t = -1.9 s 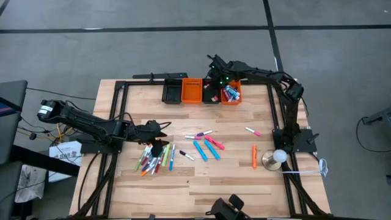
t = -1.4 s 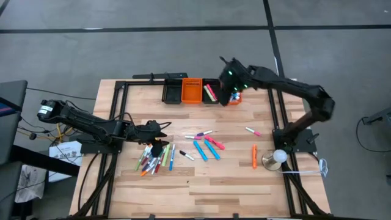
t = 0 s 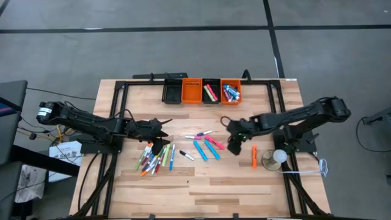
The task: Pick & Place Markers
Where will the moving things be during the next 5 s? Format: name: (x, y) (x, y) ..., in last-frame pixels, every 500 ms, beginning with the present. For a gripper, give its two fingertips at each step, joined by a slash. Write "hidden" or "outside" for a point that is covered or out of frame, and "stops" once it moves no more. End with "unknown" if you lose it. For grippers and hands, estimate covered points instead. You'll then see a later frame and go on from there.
pink highlighter: (214, 142) (214, 142) (214, 142) (214, 142) (214, 142) (223, 143) (227, 144) (229, 143) (221, 115) (213, 88) (211, 86)
blue highlighter: (212, 149) (209, 151) (206, 153) (206, 153) (206, 153) (209, 152) (213, 149) (216, 147) (221, 144) (226, 142) (231, 139)
robot's right gripper: (228, 143)/(230, 138) (222, 147)/(223, 143) (217, 142)/(218, 138) (217, 142)/(221, 136) (214, 137)/(221, 132) (216, 139)/(222, 135) (219, 140)/(222, 137) (221, 139)/(223, 137) (213, 111)/(214, 109) (206, 80)/(207, 79) (206, 81)/(207, 79)

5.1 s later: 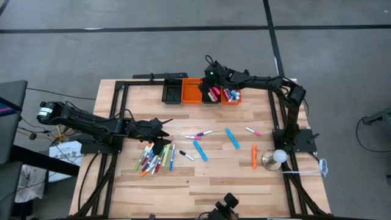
blue highlighter: (232, 139) (237, 136) (241, 133) (246, 131) (249, 130) (248, 130) (247, 130) (245, 129) (241, 126) (221, 108) (213, 79)
robot's right gripper: (206, 80)/(208, 79) (206, 85)/(209, 82) (213, 88)/(216, 84) (236, 118)/(239, 114) (242, 126)/(248, 120) (242, 126)/(248, 120) (243, 131)/(249, 125) (243, 130)/(245, 127) (238, 126)/(239, 124) (214, 105)/(216, 103) (209, 76)/(211, 75)

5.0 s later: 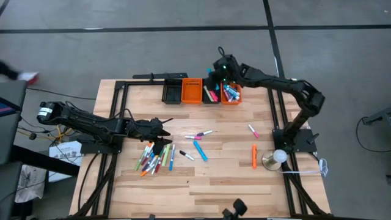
blue highlighter: (213, 79) (211, 87) (208, 90) (206, 91) stops
blue highlighter: (200, 150) (200, 150) (200, 150) (200, 150) (200, 150) (200, 150) (200, 150) (201, 146) (201, 138) (204, 116) (208, 94)
robot's left gripper: (170, 135)/(172, 142) (170, 135)/(172, 142) (170, 135)/(172, 142) (170, 135)/(172, 142) (170, 135)/(172, 142) (170, 137)/(172, 143) (169, 143)/(170, 150) stops
robot's right gripper: (209, 76)/(211, 75) (208, 84)/(209, 82) (207, 86)/(210, 84) (206, 94)/(210, 90) (199, 133)/(201, 128) (197, 149)/(199, 144) (199, 154)/(203, 147) (201, 151)/(203, 149) (200, 149)/(201, 147) (201, 111)/(203, 109) (208, 89)/(210, 88)

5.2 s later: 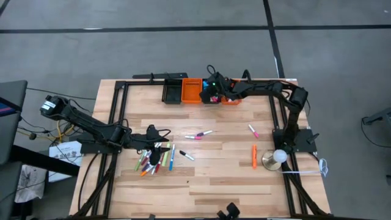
robot's right gripper: (207, 89)/(208, 88) (206, 92)/(209, 89) (223, 105)/(227, 100) (241, 128)/(244, 122) (253, 154)/(253, 146) (256, 157)/(254, 152) (255, 153)/(252, 149) (257, 155)/(253, 152) (257, 157)/(253, 154) (258, 156)/(254, 153) (254, 157)/(250, 155)

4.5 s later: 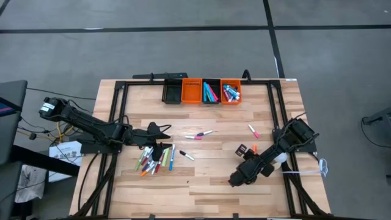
orange highlighter: (254, 156) (252, 156) (249, 156) (241, 153) hidden hidden hidden (210, 89) (214, 90) (217, 92) hidden
robot's right gripper: (258, 156)/(254, 153) (254, 157)/(250, 155) (251, 154)/(249, 153) (237, 151)/(236, 149) (218, 145)/(217, 142) (207, 121)/(207, 118) (211, 91)/(213, 89) (210, 89)/(212, 88) (211, 93)/(215, 89) (211, 96)/(215, 92) (202, 107)/(205, 102)

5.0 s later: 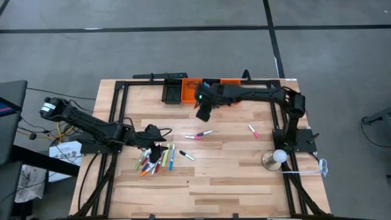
robot's left gripper: (166, 141)/(168, 148) (167, 143)/(171, 148) (168, 144)/(171, 149) (175, 148)/(177, 155) (180, 152)/(181, 160) (171, 149)/(174, 155) (167, 146)/(171, 152) (167, 145)/(171, 151) (167, 144)/(172, 150) (168, 144)/(171, 148) (172, 143)/(174, 144)
robot's right gripper: (202, 107)/(205, 102) (196, 125)/(198, 119) (202, 129)/(204, 124) (210, 138)/(212, 133) (218, 146)/(217, 141) (216, 143)/(215, 138) stops

